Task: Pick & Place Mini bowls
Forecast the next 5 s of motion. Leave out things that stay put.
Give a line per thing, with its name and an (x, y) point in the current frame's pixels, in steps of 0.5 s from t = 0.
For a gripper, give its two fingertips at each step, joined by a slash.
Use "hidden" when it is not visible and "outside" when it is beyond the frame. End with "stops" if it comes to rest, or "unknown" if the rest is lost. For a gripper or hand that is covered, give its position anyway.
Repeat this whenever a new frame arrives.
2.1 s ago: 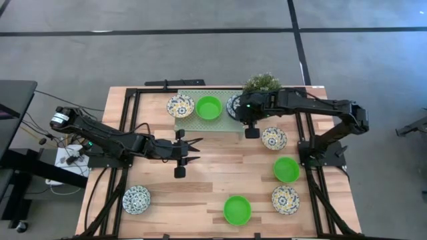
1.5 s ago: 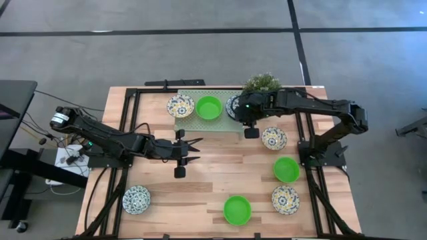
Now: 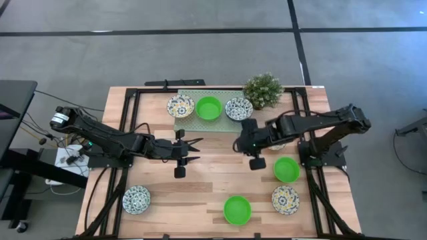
green plastic bowl: (237, 210) (237, 210) (237, 210) (237, 210) (237, 210) (237, 213) (240, 211) (234, 205) (223, 182) (212, 141) (211, 106)
robot's right gripper: (241, 150)/(240, 147) (242, 176)/(242, 173) (236, 192)/(235, 189) (235, 203)/(234, 198) (238, 205)/(236, 199) (237, 205)/(237, 199) (236, 201)/(236, 201) (232, 192)/(232, 192) (223, 168)/(223, 168) (215, 125)/(215, 125) (217, 92)/(217, 92)

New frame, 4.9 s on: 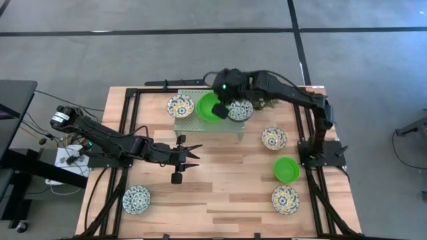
robot's left gripper: (199, 159)/(199, 165) (199, 159)/(199, 165) (199, 159)/(199, 165) (199, 159)/(199, 165) (199, 159)/(199, 165) (199, 159)/(199, 165) (199, 159)/(199, 165) (199, 159)/(199, 165) (199, 160)/(198, 166) (197, 169)/(196, 174) (198, 165)/(197, 171)
robot's right gripper: (218, 95)/(218, 95) (217, 91)/(217, 91) (215, 92)/(215, 92) (214, 96)/(214, 96) (215, 98)/(215, 96) (215, 100)/(216, 97) (211, 105)/(212, 102) (223, 115)/(223, 112) (231, 130)/(230, 126) (234, 142)/(233, 139) (261, 128)/(262, 125)

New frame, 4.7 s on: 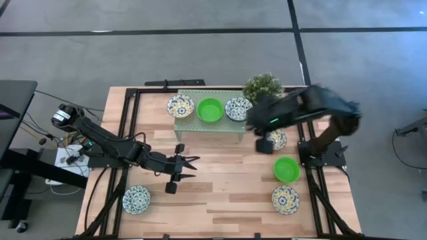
yellow floral bowl: (274, 139) (274, 139) (274, 139) (274, 139) (273, 139) (258, 152) (232, 169) (221, 171) (215, 169) (213, 166) (201, 145)
robot's left gripper: (196, 170)/(195, 176) (199, 162)/(199, 167) (200, 159)/(200, 165) (200, 159)/(200, 165) (200, 159)/(200, 165) (200, 159)/(200, 165) (203, 174)/(201, 180) (211, 177)/(208, 184) (211, 175)/(209, 180) (209, 177)/(209, 178) (202, 180)/(202, 181)
robot's right gripper: (246, 131)/(246, 127) (261, 139)/(262, 136) (263, 152)/(264, 147) (266, 151)/(270, 144) (268, 146)/(269, 145) (260, 159)/(260, 158) (237, 180)/(237, 179) (228, 182)/(228, 182) (224, 178)/(224, 177) (221, 176)/(220, 172) (234, 173)/(232, 168)

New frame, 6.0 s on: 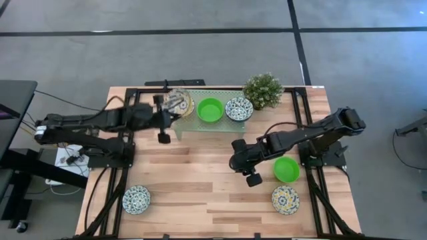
blue-green patterned bowl: (136, 200) (136, 200) (136, 200) (136, 200) (136, 200) (136, 200) (136, 200) (137, 201) (151, 191) (174, 174) (181, 165)
robot's left gripper: (181, 115)/(181, 115) (182, 115)/(182, 115) (182, 115)/(182, 116) (182, 114)/(182, 118) (186, 120)/(186, 127) (182, 157)/(182, 163) (158, 186)/(159, 191) (136, 185)/(138, 191) (139, 189)/(139, 189) (167, 171)/(168, 171) (172, 160)/(173, 161)
robot's right gripper: (236, 173)/(234, 168) (235, 172)/(233, 167) (235, 172)/(233, 167) (235, 172)/(233, 167) (234, 172)/(233, 167) (234, 172)/(233, 167) (234, 172)/(232, 167) (233, 172)/(231, 167) (230, 172)/(228, 167) (222, 173)/(219, 168) (208, 174)/(205, 170)

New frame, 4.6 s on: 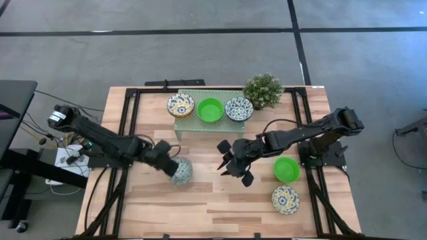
blue-green patterned bowl: (179, 171) (181, 165) (181, 165) (182, 165) (183, 165) (185, 165) (187, 165) (189, 163) (190, 162) (192, 164) (192, 166)
robot's left gripper: (171, 165)/(171, 166) (173, 160)/(173, 160) (173, 160)/(173, 160) (174, 159)/(174, 160) (175, 160)/(176, 161) (176, 160)/(177, 160) (178, 159)/(180, 160) (178, 155)/(180, 156) stops
robot's right gripper: (221, 175)/(218, 171) (204, 174)/(200, 170) (193, 173)/(189, 170) (197, 172)/(194, 169) (198, 172)/(194, 169) (197, 171)/(196, 170) (199, 171)/(199, 171) (200, 166)/(200, 166) (202, 167)/(202, 167) (204, 170)/(204, 170) (205, 172)/(204, 171)

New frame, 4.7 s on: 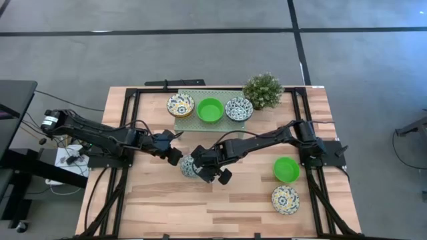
blue-green patterned bowl: (193, 165) (191, 167) (191, 166) (190, 165) (195, 160) (211, 148) (231, 117) (238, 106) hidden hidden hidden
robot's left gripper: (180, 155)/(182, 156) (181, 155)/(183, 156) (181, 155)/(184, 156) (182, 155)/(184, 156) (182, 154)/(184, 156) (184, 157)/(185, 159) (188, 165)/(188, 168) stops
robot's right gripper: (204, 170)/(203, 170) (204, 172)/(203, 171) (204, 174)/(202, 172) (201, 172)/(197, 169) (205, 166)/(205, 166) (220, 159)/(220, 159) (239, 129)/(239, 129) (243, 114)/(243, 114) (240, 118)/(240, 117) (243, 118)/(243, 115) (243, 117)/(243, 112)

